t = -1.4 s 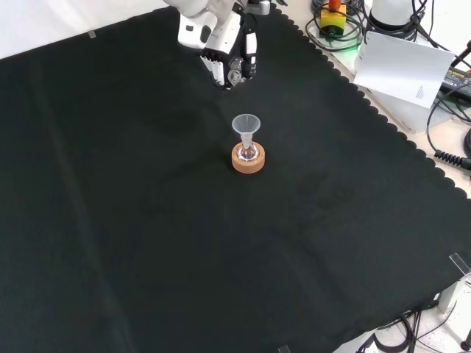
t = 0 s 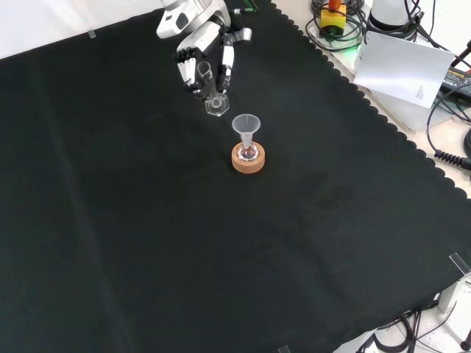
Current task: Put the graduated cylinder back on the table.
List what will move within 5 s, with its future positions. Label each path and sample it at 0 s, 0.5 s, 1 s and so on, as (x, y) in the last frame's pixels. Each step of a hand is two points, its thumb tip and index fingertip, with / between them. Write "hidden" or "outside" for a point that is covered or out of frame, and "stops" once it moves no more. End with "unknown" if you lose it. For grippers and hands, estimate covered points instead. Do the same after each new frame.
clear graduated cylinder: (211, 90) (203, 100) (194, 111) (193, 121) (189, 124) stops
white five-fingered robot hand: (222, 90)/(202, 96) (213, 101)/(194, 105) (205, 113)/(186, 113) (202, 122)/(185, 122) (199, 126)/(181, 126) (199, 126)/(182, 126) (200, 126)/(183, 125) (200, 125)/(180, 124) (197, 121)/(168, 122) (199, 115)/(158, 115) (201, 93)/(150, 87)

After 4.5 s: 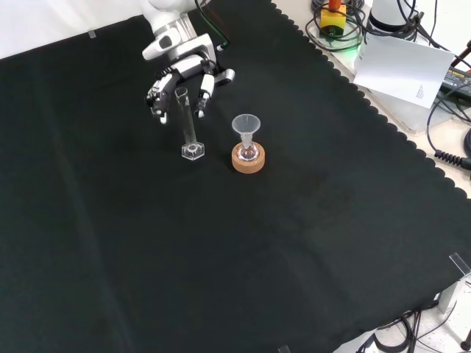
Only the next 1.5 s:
white five-fingered robot hand: (199, 115)/(158, 115) (201, 93)/(150, 87) (207, 70)/(150, 58) (215, 55)/(157, 41)

